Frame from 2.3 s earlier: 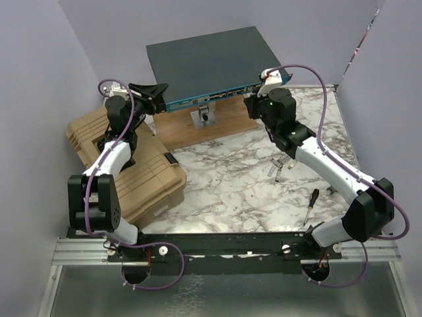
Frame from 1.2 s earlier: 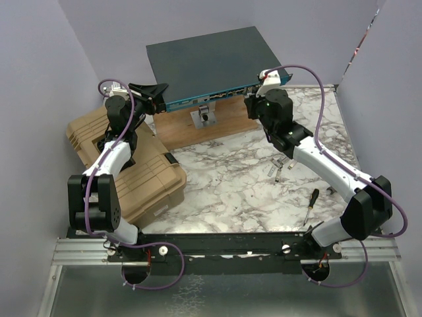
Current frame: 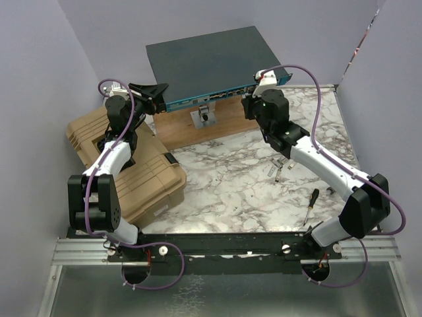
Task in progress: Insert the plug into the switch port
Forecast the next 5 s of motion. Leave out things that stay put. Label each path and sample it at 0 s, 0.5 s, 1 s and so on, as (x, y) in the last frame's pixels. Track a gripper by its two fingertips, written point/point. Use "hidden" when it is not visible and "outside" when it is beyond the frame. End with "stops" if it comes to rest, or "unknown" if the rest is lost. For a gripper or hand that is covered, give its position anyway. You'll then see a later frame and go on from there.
robot's right gripper: (244, 100)/(244, 100) (244, 99)/(244, 99) (245, 97)/(245, 97) (245, 96)/(245, 96) (247, 95)/(247, 95) (247, 95)/(247, 95) (247, 94)/(247, 94) (244, 91)/(244, 91) (245, 87)/(252, 86) (250, 96)/(250, 96) (244, 98)/(244, 98)

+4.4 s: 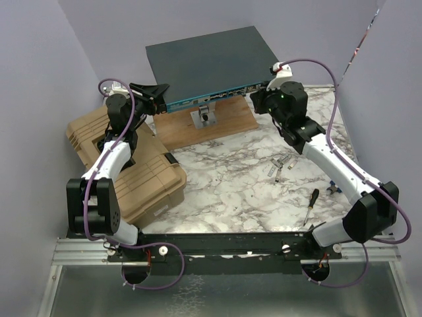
robot's left gripper: (168, 93)/(168, 85) (168, 93)/(168, 85) (168, 93)/(168, 85) (168, 93)/(168, 86) (168, 94)/(168, 86) (168, 100)/(173, 84) (157, 103)/(170, 90) (138, 116)/(160, 108) (139, 119)/(163, 114) stops
robot's right gripper: (251, 94)/(251, 94) (244, 100)/(244, 100) (241, 96)/(241, 96) (241, 96)/(241, 96) (241, 99)/(242, 98) (253, 115)/(260, 113) (266, 148)/(278, 148) (272, 168)/(282, 171) (277, 180)/(283, 182) (276, 177)/(279, 178) (276, 173)/(277, 173)

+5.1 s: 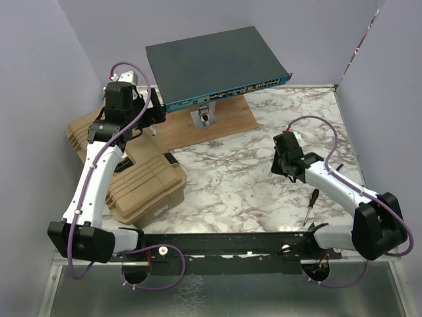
dark network switch with blue front: (214, 67) (214, 67) (214, 67) (214, 67) (215, 68) (218, 73) stops
wooden base board with metal mount: (204, 121) (204, 121) (204, 121) (204, 121) (204, 123) (207, 131) (209, 135) stops
small silver transceiver plug: hidden (264, 143) (256, 125) (234, 128) (219, 129) (213, 134) (211, 136) (206, 141) stops
robot's left gripper: (141, 118)/(164, 112) (147, 108)/(171, 107) (147, 104)/(169, 99) (160, 101)/(180, 99) (171, 104)/(188, 119) (200, 125)/(205, 149) (198, 125)/(205, 152) (202, 131)/(206, 151) (206, 143)/(206, 145) (206, 141)/(207, 150) (208, 145)/(208, 146)
robot's right gripper: (275, 168)/(275, 168) (263, 143)/(264, 143) (257, 129)/(258, 129) (238, 132)/(239, 132) (222, 133)/(222, 133) (217, 138)/(218, 138) (216, 141)/(216, 140) (210, 146)/(210, 146) stops

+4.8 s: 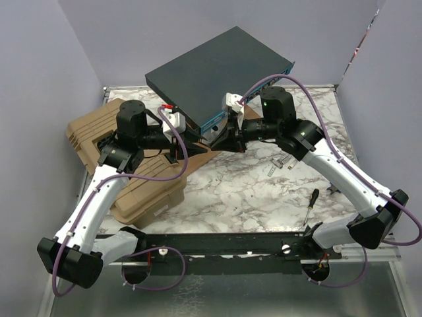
small silver transceiver plug: (205, 143) (207, 144) (208, 135) (211, 137) (212, 138) (213, 139) (212, 139) (215, 133) (239, 115) (252, 117) (258, 115)
robot's left gripper: (207, 142)/(208, 149) (209, 146)/(209, 147) (208, 136)/(208, 137) (211, 137)/(211, 138) (214, 139)/(214, 140) (214, 141)/(214, 142) (214, 140)/(214, 141) (211, 130)/(215, 143) (196, 106)/(213, 120) (163, 119)/(177, 109) (171, 116)/(176, 103)
robot's right gripper: (211, 146)/(211, 145) (212, 148)/(212, 144) (216, 145)/(220, 131) (216, 139)/(219, 126) (216, 142)/(216, 134) (216, 142)/(217, 133) (217, 141)/(217, 135) (220, 134)/(221, 133) (243, 117)/(244, 116) (255, 120)/(256, 119) (265, 115)/(267, 115)

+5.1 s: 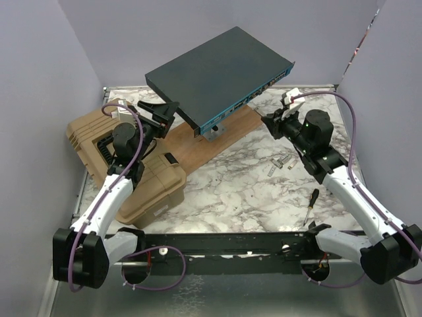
small silver transceiver plug: (259, 114) (255, 110) (258, 104) (256, 102) stops
robot's left gripper: (173, 115)/(177, 102) (181, 108)/(183, 96) (188, 105)/(188, 98) stops
robot's right gripper: (265, 116)/(266, 115) (260, 113)/(262, 112) (262, 108)/(263, 107) (260, 105)/(261, 105) stops

